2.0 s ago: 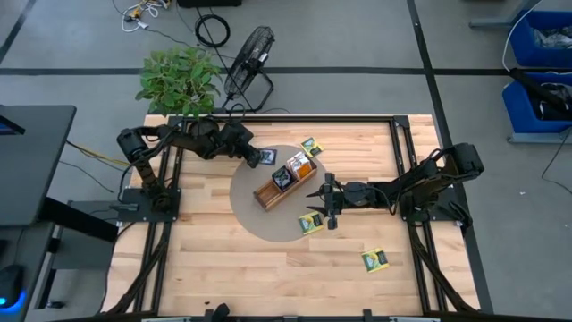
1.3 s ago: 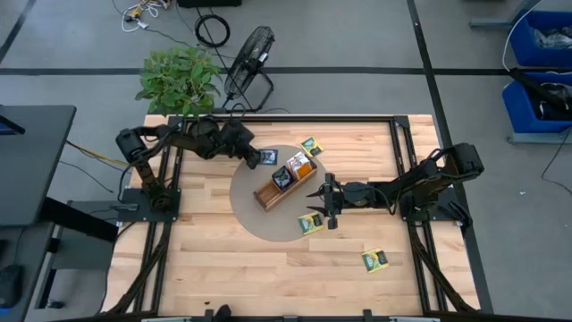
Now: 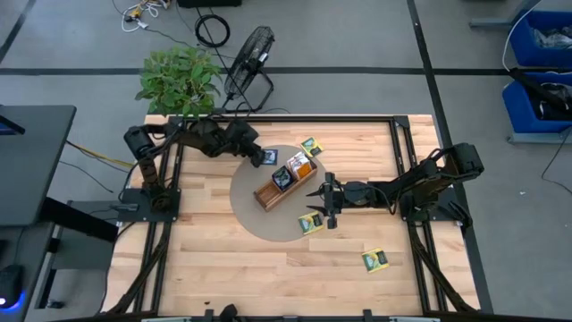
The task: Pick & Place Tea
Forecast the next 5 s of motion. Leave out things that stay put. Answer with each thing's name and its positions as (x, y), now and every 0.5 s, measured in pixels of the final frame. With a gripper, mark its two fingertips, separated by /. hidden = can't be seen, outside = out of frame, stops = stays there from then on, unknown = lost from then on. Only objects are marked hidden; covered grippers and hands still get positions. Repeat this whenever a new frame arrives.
dark blue tea bag: (268, 157) (269, 160) (268, 162) (265, 165) (262, 167) (265, 173) (276, 177) (282, 180) (287, 178) stops
robot's left gripper: (261, 151)/(265, 156) (262, 154)/(264, 157) (263, 157)/(263, 157) (261, 157)/(261, 157) (258, 157)/(258, 157) (262, 164)/(262, 164) (274, 167)/(274, 167) (281, 172)/(281, 172) (282, 169)/(282, 169) (283, 169)/(283, 169) (292, 172)/(292, 175)
robot's right gripper: (306, 206)/(306, 196) (307, 206)/(306, 196) (307, 205)/(306, 195) (307, 205)/(306, 195) (307, 201)/(307, 191) (297, 195)/(295, 183) (297, 183)/(294, 171) (295, 181)/(293, 169) (291, 182)/(289, 170) (289, 177)/(289, 174) (291, 177)/(291, 176)

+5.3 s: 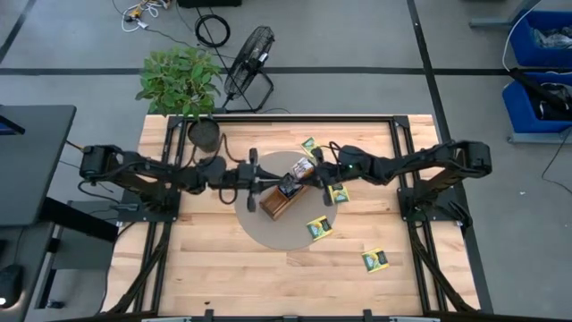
robot's left gripper: (283, 177)/(283, 181) (270, 185)/(270, 188) (275, 174)/(275, 188) (278, 171)/(279, 185) (283, 172)/(284, 182) (284, 176)/(284, 176) (281, 171)/(281, 171) (277, 174)/(277, 174) (279, 173)/(279, 173) (280, 180)/(280, 180) (280, 180)/(280, 180)
robot's right gripper: (297, 182)/(297, 182) (299, 180)/(299, 180) (298, 181)/(298, 181) (297, 179)/(297, 179) (295, 178)/(295, 178) (295, 178)/(295, 177) (298, 185)/(297, 171) (314, 174)/(316, 160) (319, 172)/(322, 159) stops

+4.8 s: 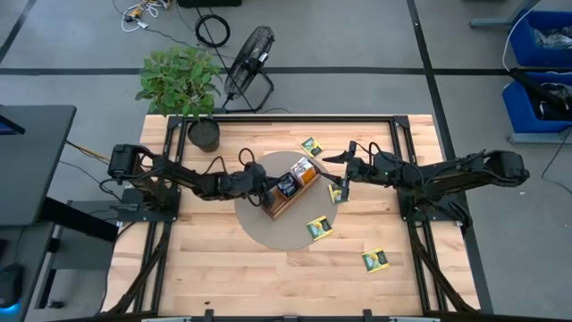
robot's left gripper: (280, 180)/(280, 180) (280, 181)/(281, 182) (281, 179)/(284, 184) (284, 175)/(286, 182) (274, 190)/(275, 197) stops
robot's right gripper: (319, 173)/(322, 160) (319, 173)/(322, 160) (319, 173)/(322, 160) (320, 181)/(320, 167) (328, 187)/(329, 174) (333, 183)/(337, 173) (341, 185)/(346, 176) (339, 187)/(344, 178) (340, 185)/(343, 180) (341, 182)/(341, 182) (341, 181)/(341, 181)

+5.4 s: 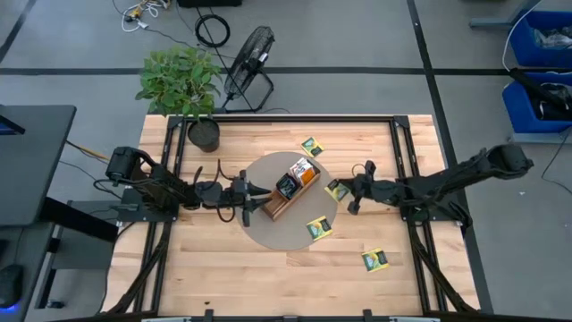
green and yellow tea bag: (337, 190) (328, 193) (320, 196) (308, 194) (302, 191) (298, 190) (294, 191) (276, 191) (267, 189) (273, 193) (273, 193)
robot's left gripper: (271, 192)/(272, 199) (278, 190)/(278, 196) (290, 180)/(291, 188) (293, 181)/(294, 191) (292, 183)/(294, 192) (293, 188)/(293, 188) (286, 191)/(286, 191) (271, 190)/(271, 190) stops
robot's right gripper: (339, 181)/(339, 181) (335, 186)/(335, 186) (326, 189)/(326, 189) (311, 185)/(311, 185) (301, 180)/(301, 180) (298, 185)/(298, 185) (301, 195)/(303, 183) (312, 190)/(315, 178) (322, 185)/(326, 174) stops

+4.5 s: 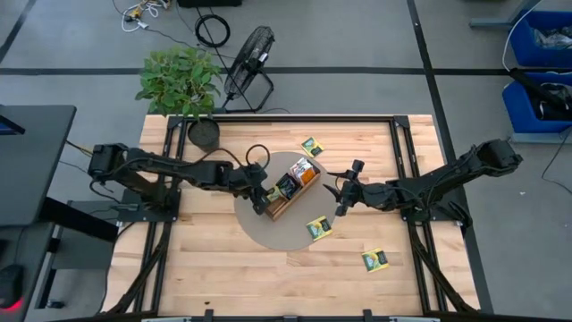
robot's left gripper: (268, 193)/(268, 193) (267, 190)/(267, 190) (268, 193)/(268, 193) (268, 194)/(269, 194) (269, 195)/(269, 196) (267, 188)/(271, 195) (282, 190)/(286, 200) (275, 230)/(271, 242) (274, 231)/(270, 243) (276, 222)/(273, 234) (277, 218)/(274, 230)
robot's right gripper: (323, 184)/(327, 173) (323, 184)/(327, 173) (323, 185)/(327, 174) (323, 185)/(327, 174) (323, 185)/(327, 174) (324, 185)/(327, 174) (319, 200)/(321, 188) (332, 211)/(332, 200) (332, 219)/(332, 208) (327, 219)/(327, 209) (322, 222)/(323, 211)

